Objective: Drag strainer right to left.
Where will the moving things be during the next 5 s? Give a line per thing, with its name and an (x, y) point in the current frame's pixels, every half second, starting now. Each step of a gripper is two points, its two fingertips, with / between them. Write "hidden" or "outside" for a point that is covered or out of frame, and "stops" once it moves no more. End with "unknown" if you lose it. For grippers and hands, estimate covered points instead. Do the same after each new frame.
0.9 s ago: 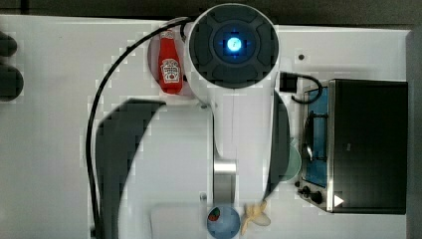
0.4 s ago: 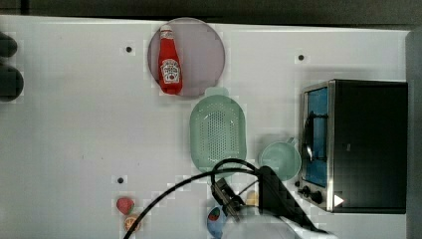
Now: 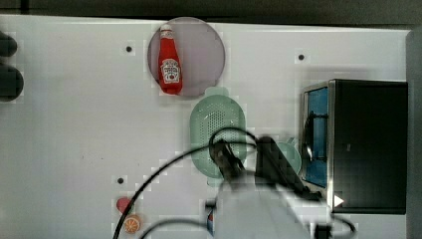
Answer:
green oval strainer: (218, 136) (218, 136) (218, 136) (218, 136) (215, 136) (201, 136) (184, 139) (160, 141) (142, 142) (124, 139) (107, 136)
gripper: (251, 192)/(224, 152) (233, 157)/(219, 127) (229, 155)/(223, 128) (213, 154)/(209, 128) (204, 156)/(202, 130) (185, 154)/(184, 128) (162, 157)/(162, 130) (140, 158)/(139, 131) (122, 158)/(122, 132) (103, 154)/(105, 127) (87, 150)/(89, 124)

